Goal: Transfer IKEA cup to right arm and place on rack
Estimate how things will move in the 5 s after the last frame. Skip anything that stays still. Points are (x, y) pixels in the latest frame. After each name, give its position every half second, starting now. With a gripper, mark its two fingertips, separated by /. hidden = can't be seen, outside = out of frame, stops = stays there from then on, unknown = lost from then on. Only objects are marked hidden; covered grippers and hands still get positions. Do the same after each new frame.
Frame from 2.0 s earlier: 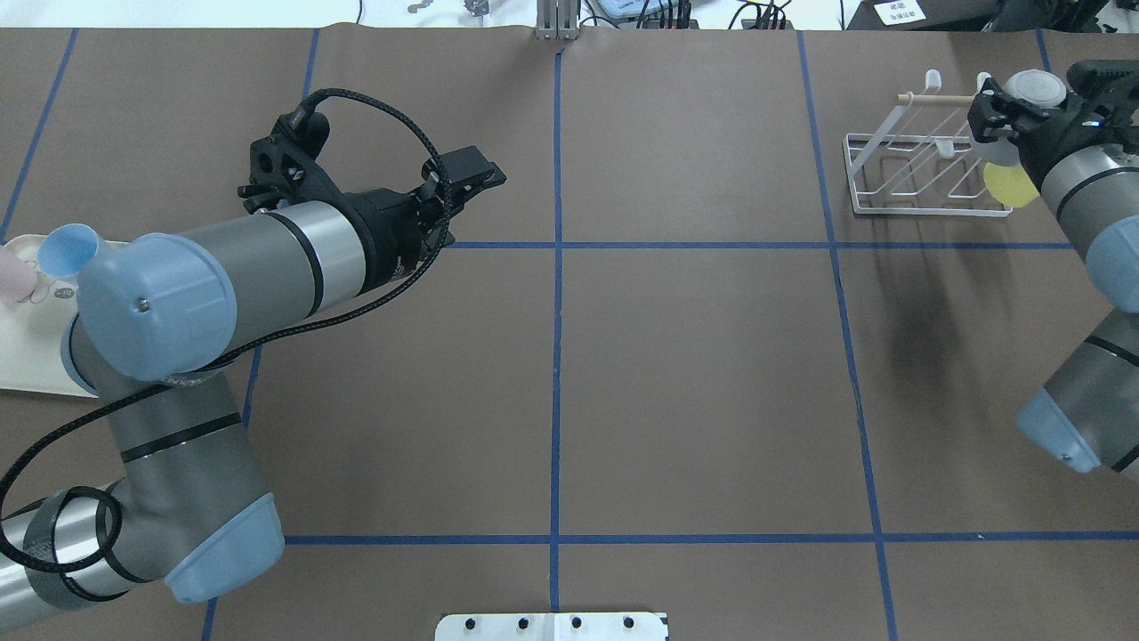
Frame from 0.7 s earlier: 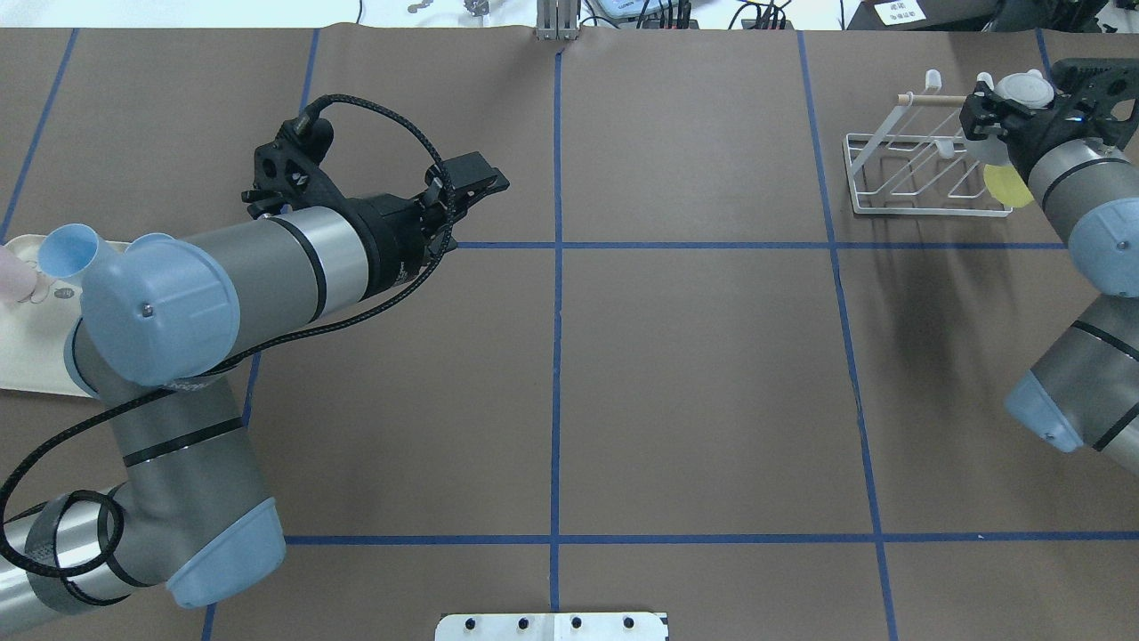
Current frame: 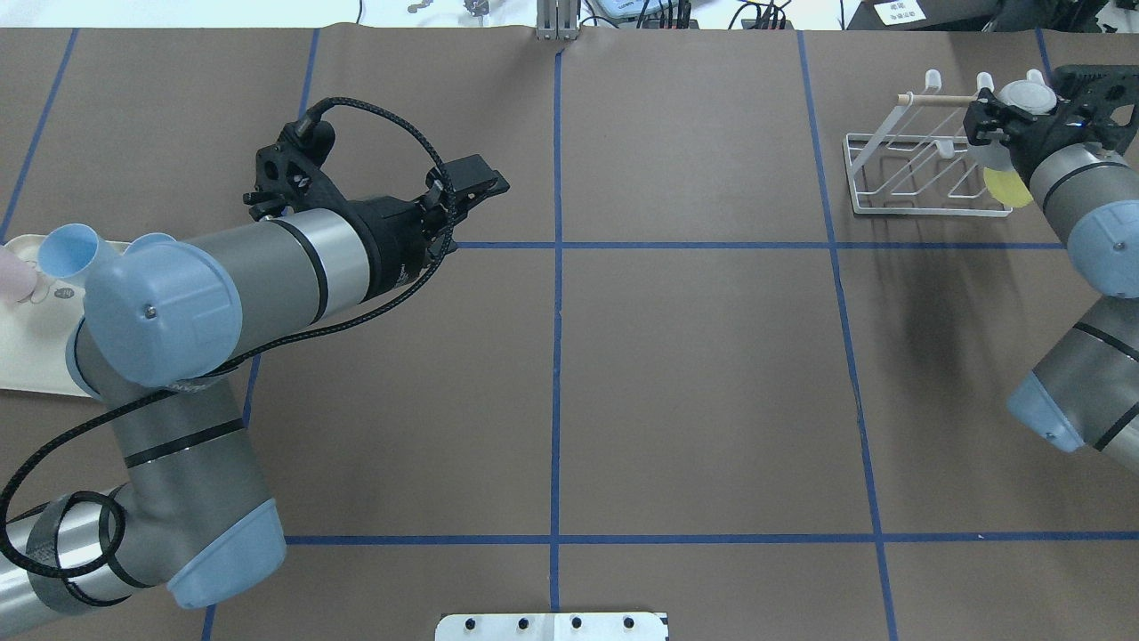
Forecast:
grey cup: (1009, 123) (979, 158) (974, 166) (974, 166) (974, 166) (974, 166) (974, 166) (974, 166) hidden hidden hidden
robot's left gripper: (454, 237)/(501, 183) (454, 237)/(501, 182) (440, 220)/(488, 163) (306, 182)/(372, 133) (87, 201)/(165, 176) (12, 254)/(91, 236) (60, 316)/(135, 298) (59, 352)/(133, 337) (64, 364)/(121, 352) (76, 375)/(124, 365) (87, 379)/(89, 379)
robot's right gripper: (984, 97)/(1039, 98) (983, 99)/(1057, 100) (986, 82)/(1060, 84) (966, 89)/(1031, 97) (908, 80)/(963, 110) (809, 76)/(853, 132) (733, 101)/(775, 165) (700, 145)/(744, 204) (694, 154)/(740, 212) stops

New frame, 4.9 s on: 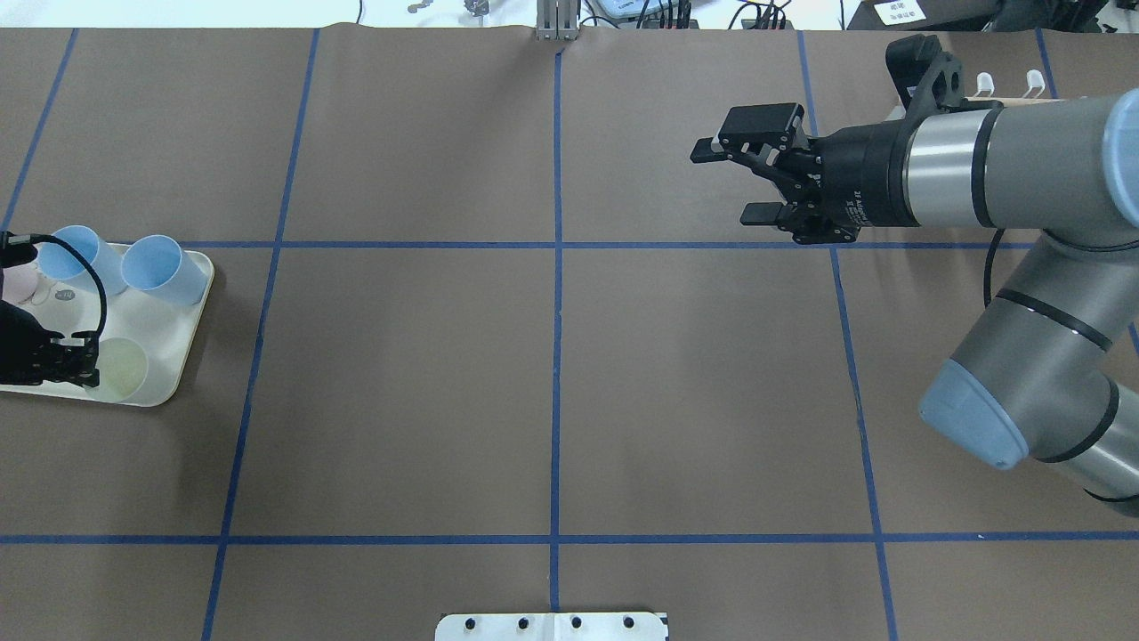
cream white cup: (126, 369) (56, 318) (101, 205) (199, 167) (309, 154) (419, 152) (525, 179) (570, 185) (593, 191) (604, 195) (615, 198)
robot's left gripper: (94, 377)/(100, 376) (17, 337)/(19, 336) (64, 226)/(65, 225) (176, 171)/(177, 170) (320, 181)/(320, 179) (403, 191)/(402, 189) (517, 227)/(517, 225) (564, 234)/(563, 232) (590, 239)/(589, 236) (611, 243)/(610, 241) (618, 246)/(617, 244)
robot's right gripper: (696, 156)/(742, 214) (694, 151)/(739, 209) (692, 147)/(737, 205) (692, 136)/(734, 197) (672, 128)/(702, 197) (655, 139)/(666, 215) (644, 135)/(650, 214) (638, 131)/(642, 212) stops

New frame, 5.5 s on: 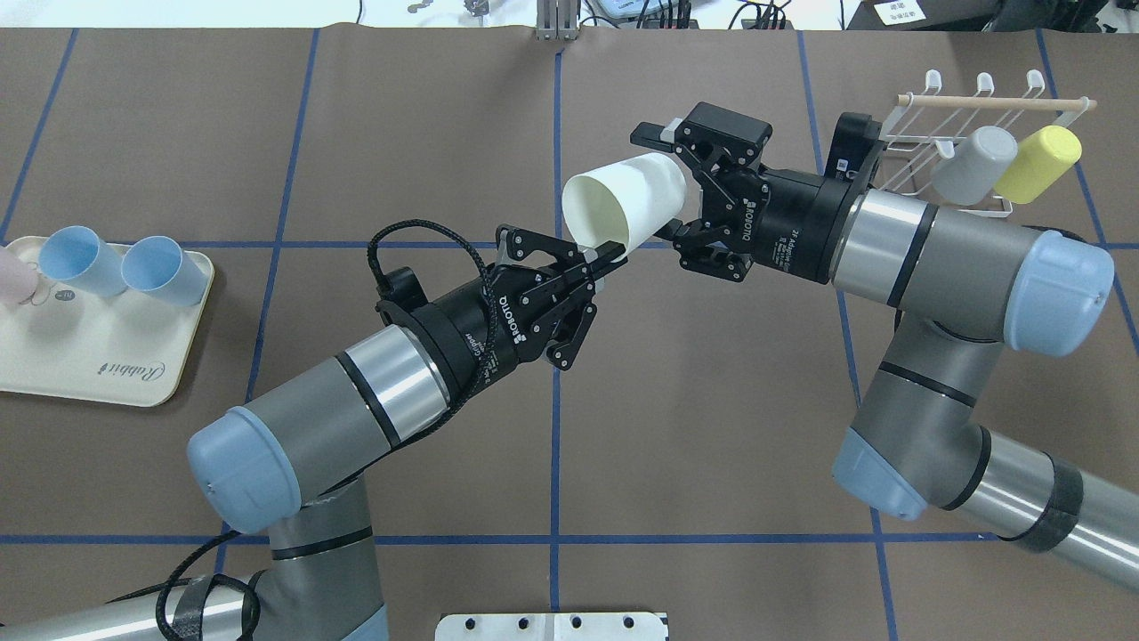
cream white cup: (625, 201) (630, 206) (629, 210) (644, 189) (715, 134) (787, 101) (865, 83) (910, 95) (947, 105) stops
robot's left gripper: (621, 253)/(621, 251) (626, 256)/(625, 254) (631, 262)/(626, 240) (624, 296)/(603, 208) (607, 291)/(599, 211) (550, 277)/(578, 216) (473, 256)/(521, 199) (422, 257)/(479, 208) stops
robot's right gripper: (634, 136)/(639, 216) (633, 138)/(638, 218) (625, 151)/(629, 208) (637, 135)/(641, 192) (711, 67)/(719, 118) (792, 53)/(817, 85) (880, 29)/(927, 50) (932, 70)/(991, 79) (930, 87)/(990, 91) (937, 91)/(996, 95) (939, 88)/(997, 92)

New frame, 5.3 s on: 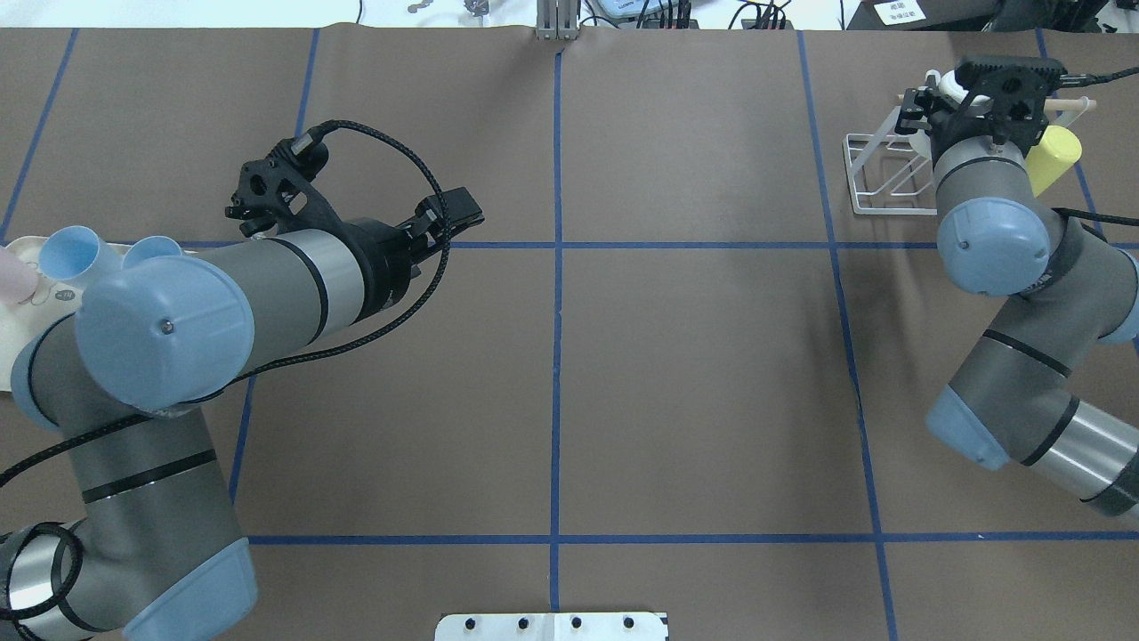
cream white cup: (941, 110) (938, 116) (933, 131) (928, 150) (924, 166) hidden hidden hidden hidden (925, 164) (925, 164)
robot's left gripper: (418, 263)/(475, 215) (418, 264)/(476, 216) (418, 264)/(475, 216) (418, 264)/(475, 215) (411, 258)/(468, 209) (318, 224)/(386, 184) (144, 197)/(228, 188) outside/(75, 183) outside outside outside
robot's right gripper: (927, 86)/(984, 90) (933, 94)/(989, 98) (922, 107)/(977, 110) (913, 114)/(988, 117) (899, 108)/(978, 111) (871, 132)/(948, 136) (801, 172)/(869, 180) (702, 155)/(763, 190) (619, 155)/(674, 205) (592, 171)/(643, 221) (589, 175)/(640, 225)

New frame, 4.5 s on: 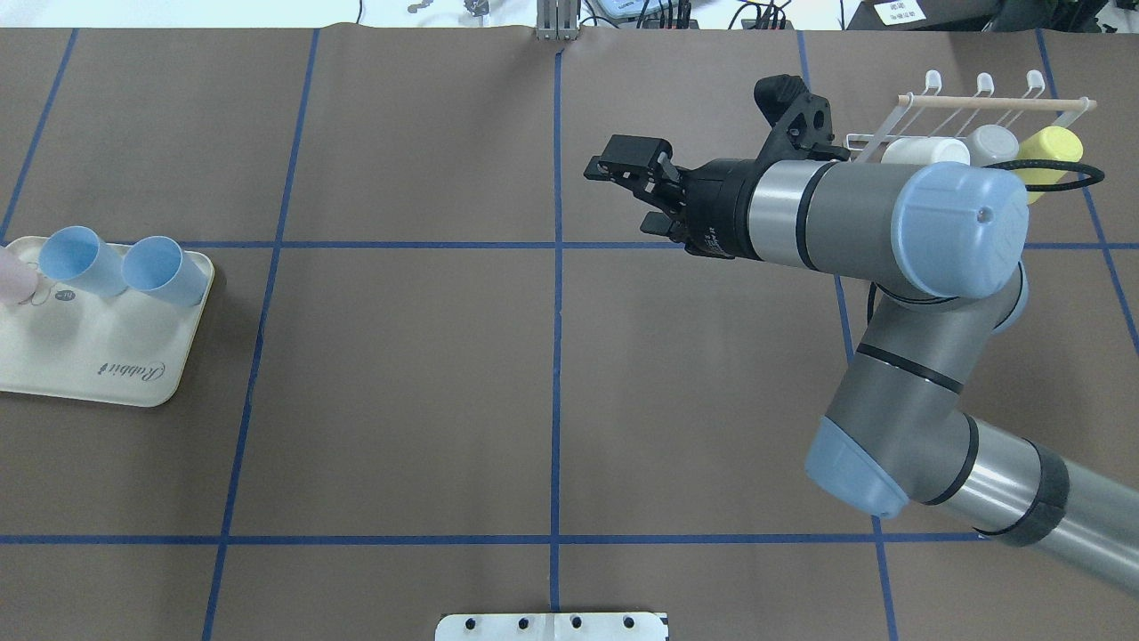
pink cup: (11, 278) (11, 278) (11, 278) (11, 278) (9, 279) hidden hidden hidden (202, 55) (345, 69) (422, 91)
robot's left gripper: outside outside outside outside outside outside outside outside (184, 83)/(186, 81) (327, 109)/(328, 106) (416, 123)/(416, 120)
robot's right gripper: (593, 171)/(644, 221) (589, 175)/(640, 225) (592, 176)/(643, 226) (592, 177)/(643, 226) (592, 177)/(643, 226) (593, 177)/(644, 225) (598, 175)/(649, 224) (598, 171)/(649, 222) (598, 151)/(641, 210) (600, 125)/(626, 198) (593, 136)/(613, 205)

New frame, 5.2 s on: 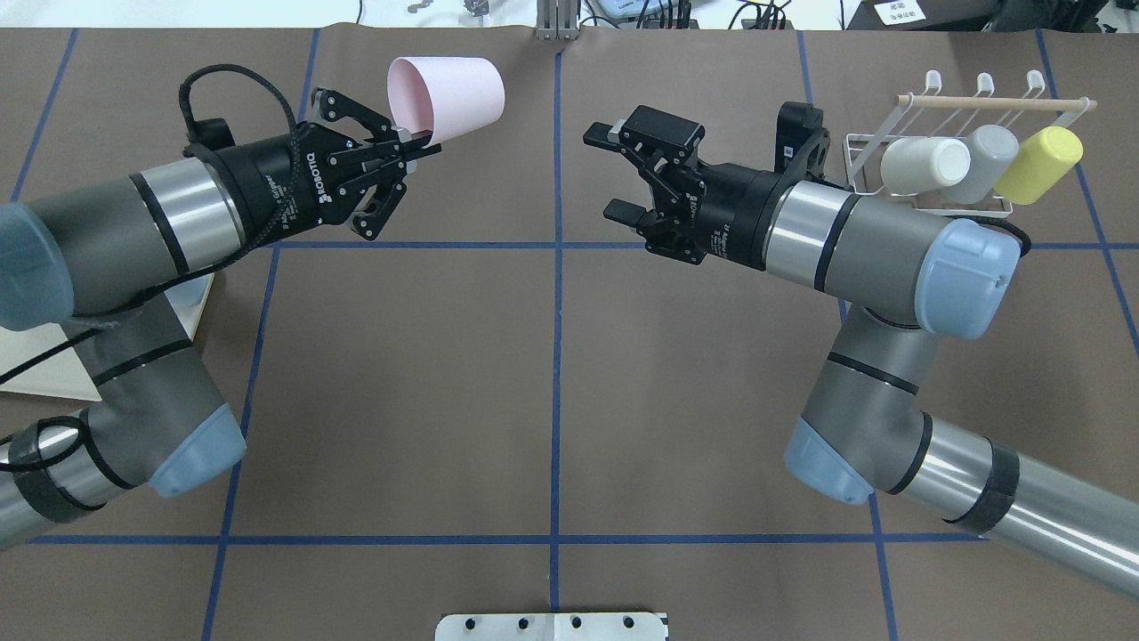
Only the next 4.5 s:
pink cup: (447, 100) (463, 117) (481, 136) (492, 142) (505, 159) (524, 169) (533, 171) (536, 173) stops
robot's left gripper: (436, 140)/(436, 137) (460, 162)/(459, 159) (480, 180)/(479, 178) (496, 196)/(494, 193) (505, 209)/(504, 207) (524, 213)/(523, 211) (534, 213)/(533, 211) (535, 215)/(534, 212) (537, 219)/(536, 217) (539, 224)/(538, 221)
robot's right gripper: (589, 136)/(607, 205) (566, 119)/(579, 195) (549, 112)/(560, 190) (549, 111)/(558, 190) (549, 119)/(557, 197) stops

